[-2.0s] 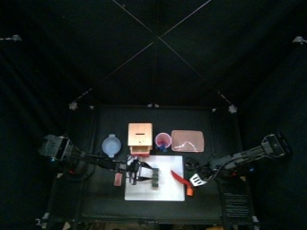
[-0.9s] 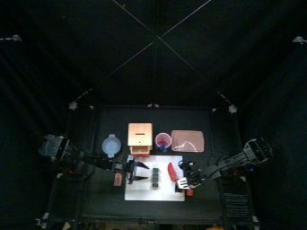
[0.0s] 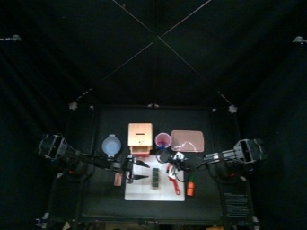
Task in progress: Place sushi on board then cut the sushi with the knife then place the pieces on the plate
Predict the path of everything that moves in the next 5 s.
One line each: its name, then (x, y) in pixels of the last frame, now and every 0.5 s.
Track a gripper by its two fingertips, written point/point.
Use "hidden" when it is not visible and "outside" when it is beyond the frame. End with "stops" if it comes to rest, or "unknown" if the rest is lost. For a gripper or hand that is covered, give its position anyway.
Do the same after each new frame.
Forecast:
dark green sushi piece: (155, 170) (155, 170) (155, 170) (156, 170) (157, 170) hidden hidden hidden hidden (177, 140) (177, 140)
robot's left gripper: (147, 165)/(145, 177) (141, 160)/(141, 171) (140, 159)/(139, 171) (139, 159)/(139, 170) (139, 159)/(138, 170) (139, 159)/(138, 170) (139, 159)/(138, 170) (138, 159)/(137, 170) (138, 159)/(138, 170) (139, 158)/(139, 169) (139, 158)/(139, 168)
robot's right gripper: (170, 171)/(174, 162) (161, 171)/(163, 161) (157, 172)/(158, 162) (157, 172)/(158, 162) (160, 171)/(162, 166) (178, 167)/(181, 163) (181, 141)/(185, 139) (177, 141)/(185, 137) (179, 148)/(187, 143) (172, 178)/(175, 167) (160, 175)/(162, 165)

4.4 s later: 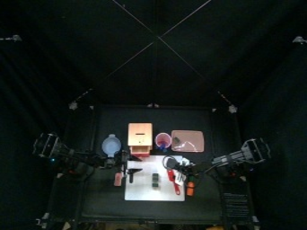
robot's right gripper: (176, 177)/(180, 167) (161, 176)/(163, 166) (158, 179)/(159, 168) (158, 177)/(159, 167) (158, 177)/(159, 167) (158, 174)/(159, 163) (160, 175)/(161, 165) (159, 175)/(161, 164) (158, 180)/(160, 169) stops

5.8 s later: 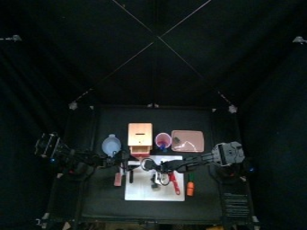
dark green sushi piece: (154, 180) (153, 178) (153, 177) (155, 175) (161, 171) hidden (189, 140) (186, 141) stops
robot's right gripper: (158, 180)/(161, 170) (157, 179)/(160, 169) (157, 177)/(159, 170) (158, 176)/(159, 170) (161, 168)/(162, 162) (177, 167)/(180, 161) (189, 149)/(194, 146) (189, 142)/(195, 140) (185, 143)/(193, 141) (180, 149)/(188, 145) (172, 173)/(176, 165)

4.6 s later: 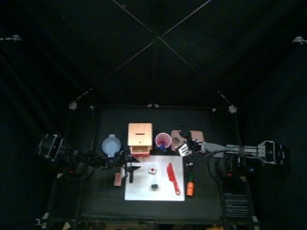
robot's right gripper: (178, 150)/(185, 146) (168, 176)/(172, 167) (157, 176)/(159, 166) (153, 172)/(155, 163) (152, 173)/(156, 164) (153, 173)/(156, 164) (153, 173)/(157, 164) (154, 174)/(158, 165) (153, 174)/(156, 166) stops

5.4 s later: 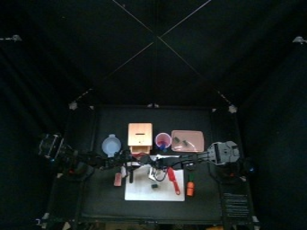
robot's left gripper: (137, 159)/(138, 168) (138, 158)/(139, 167) (137, 154)/(138, 163) (135, 150)/(137, 158) (135, 149)/(137, 157) (133, 149)/(136, 157) (131, 148)/(134, 156) (130, 146)/(133, 153) (128, 145)/(130, 153) (125, 144)/(128, 151) (125, 144)/(128, 151)
robot's right gripper: (152, 175)/(155, 166) (152, 173)/(156, 165) (139, 181)/(142, 173) (135, 175)/(138, 168) (135, 175)/(138, 167) (140, 173)/(146, 164) (153, 174)/(158, 164) (151, 175)/(156, 165) (149, 177)/(154, 167) stops

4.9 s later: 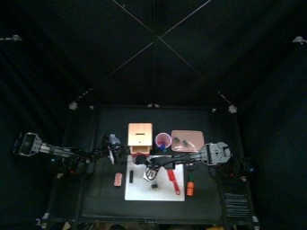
sushi piece with red centre: (151, 171) (151, 170) (161, 164) (174, 155) (186, 147) (193, 141) (191, 140) stops
robot's right gripper: (150, 176)/(154, 168) (153, 175)/(158, 167) (161, 165)/(167, 159) (179, 151)/(186, 147) (191, 143)/(199, 141) (194, 140)/(201, 139) (191, 140)/(199, 139) (190, 140)/(199, 139) (182, 148)/(190, 142) (169, 171)/(173, 160) (160, 181)/(164, 170)

